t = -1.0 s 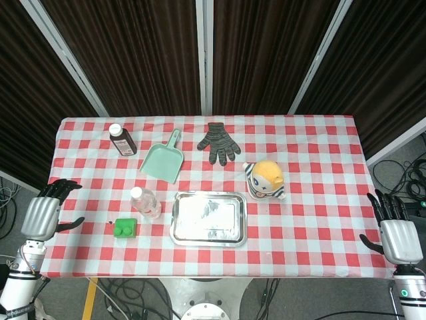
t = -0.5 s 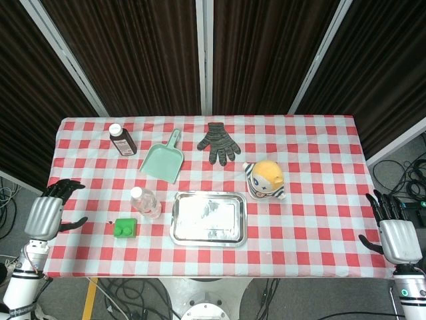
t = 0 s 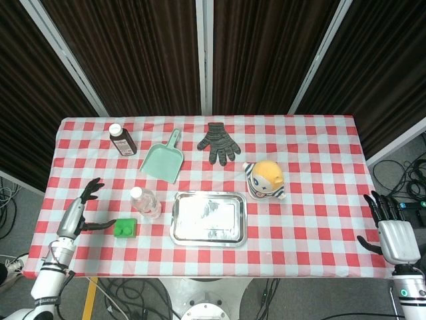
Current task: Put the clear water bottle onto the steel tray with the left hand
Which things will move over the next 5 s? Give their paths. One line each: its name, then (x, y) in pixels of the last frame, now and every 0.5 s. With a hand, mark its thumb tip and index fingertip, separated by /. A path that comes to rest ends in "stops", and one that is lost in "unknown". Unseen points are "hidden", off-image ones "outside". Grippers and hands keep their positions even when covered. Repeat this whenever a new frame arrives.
clear water bottle: (146, 203) (146, 203) (147, 202) (147, 202) (147, 202) (149, 176) (147, 178) (143, 185) (142, 177) (143, 179) (151, 183)
left robot hand: (116, 221)/(100, 178) (136, 225)/(124, 182) (147, 223)/(139, 181) (155, 217)/(151, 183) (157, 209)/(151, 186) (161, 184)/(154, 160) (159, 186)/(153, 162) (154, 193)/(148, 169) (154, 185)/(148, 161) (156, 188)/(148, 164) (164, 191)/(157, 166)

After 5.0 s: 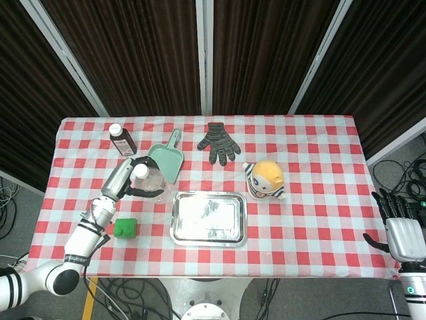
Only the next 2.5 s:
clear water bottle: (151, 183) (179, 200) (195, 210) stops
left robot hand: (164, 191)/(157, 166) (190, 211)/(185, 186) (205, 222)/(202, 197) (202, 221)/(201, 194) (198, 212)/(201, 173) (188, 189)/(187, 143)

